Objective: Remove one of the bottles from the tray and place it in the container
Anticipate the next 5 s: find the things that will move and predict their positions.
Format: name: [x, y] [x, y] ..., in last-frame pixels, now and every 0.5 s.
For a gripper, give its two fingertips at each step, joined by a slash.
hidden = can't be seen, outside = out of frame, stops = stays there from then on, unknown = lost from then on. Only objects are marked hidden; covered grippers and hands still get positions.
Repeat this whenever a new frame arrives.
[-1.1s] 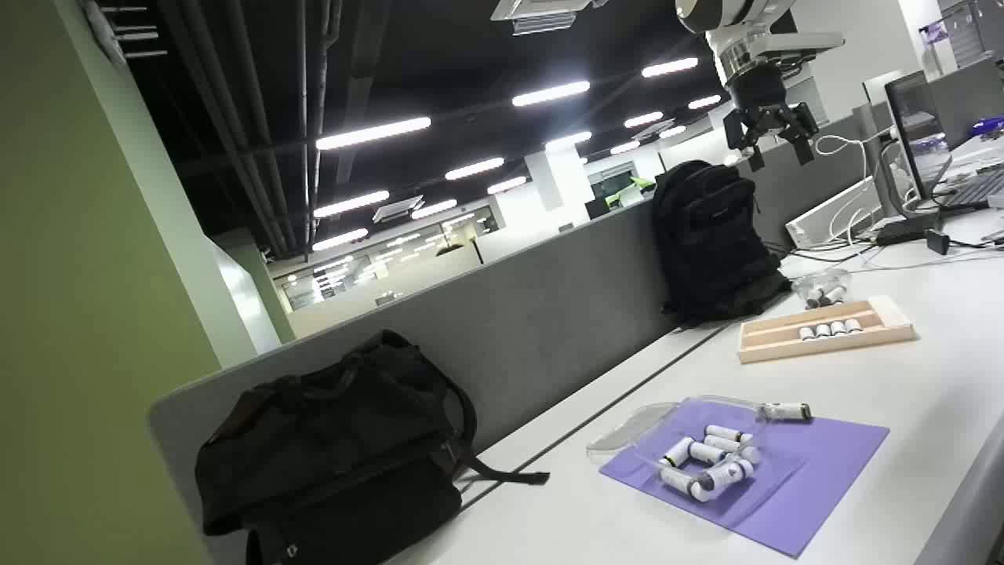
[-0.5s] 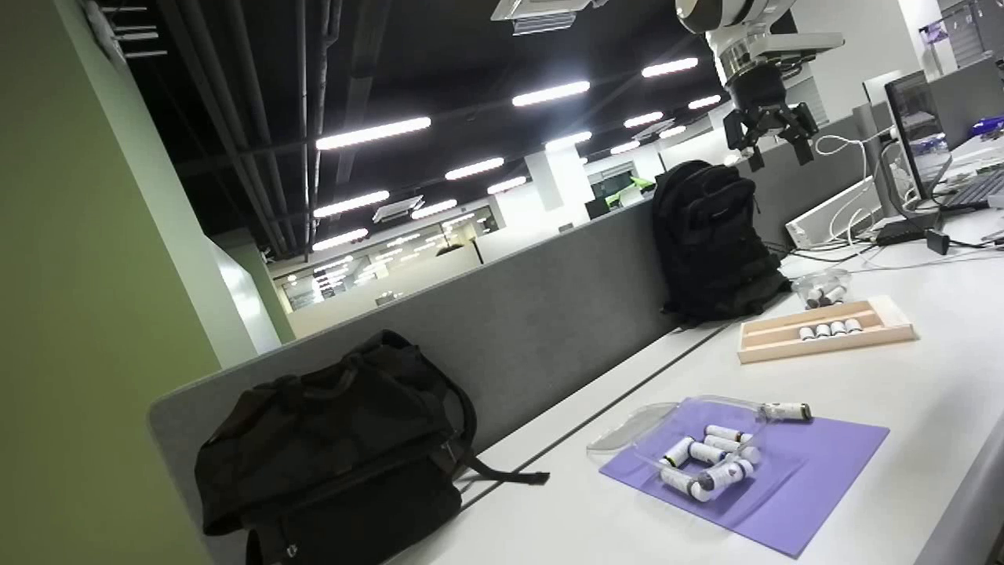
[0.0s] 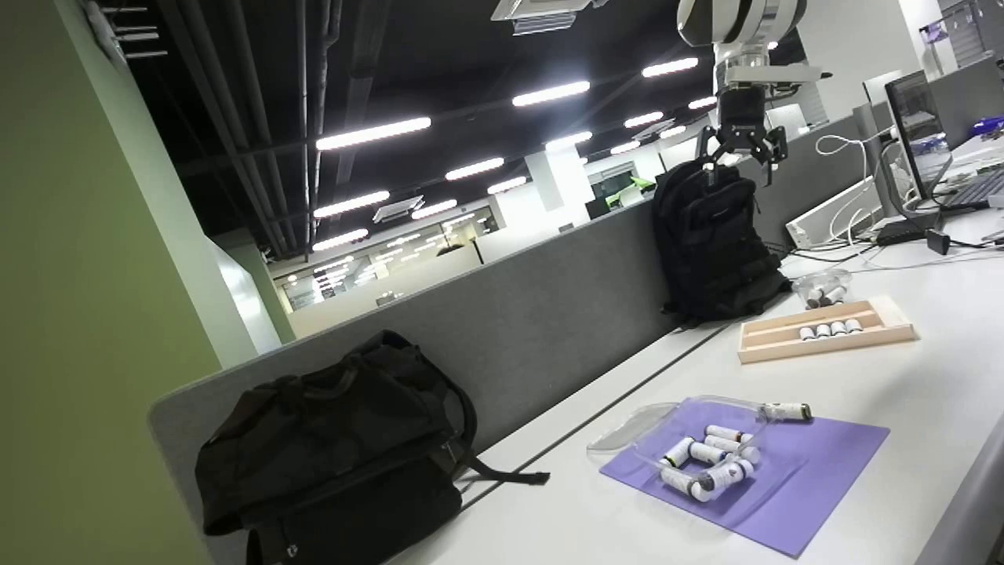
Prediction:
robot gripper: [711, 185]/[769, 184] [712, 216]/[766, 216] [729, 233]/[782, 229] [736, 251]/[789, 247] [746, 280]/[799, 275] [761, 313]/[814, 311] [772, 325]/[825, 324] [763, 329]/[816, 330] [765, 335]/[818, 337] [777, 342]/[816, 337] [786, 339]/[806, 337]

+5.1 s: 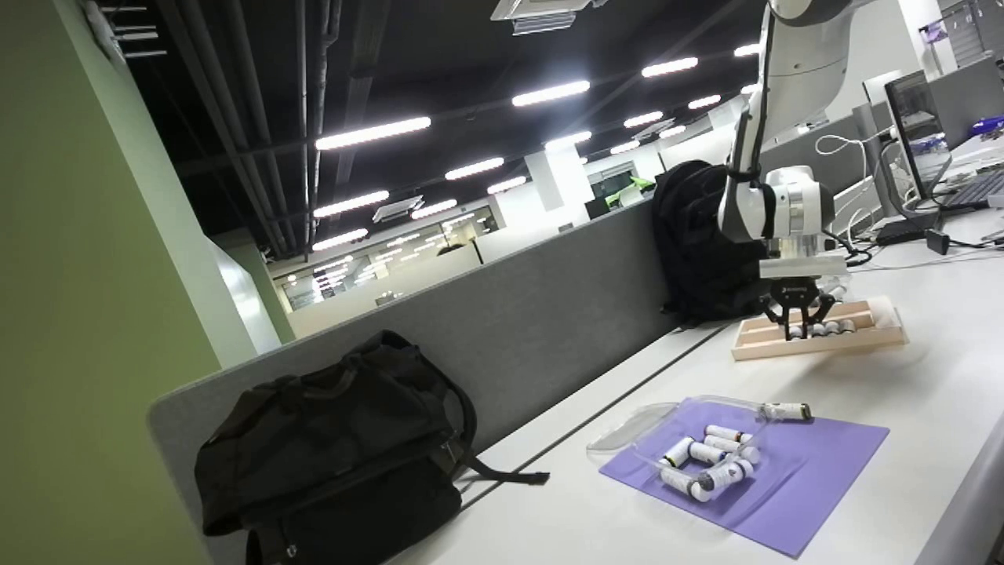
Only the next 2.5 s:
small white bottle: [795, 333] [762, 298] [734, 290] [707, 318] [681, 361] [698, 396]
robot gripper: [788, 339]/[805, 337] [754, 305]/[772, 303] [726, 295]/[743, 293] [699, 324]/[715, 319] [674, 367]/[690, 361] [690, 401]/[707, 395]

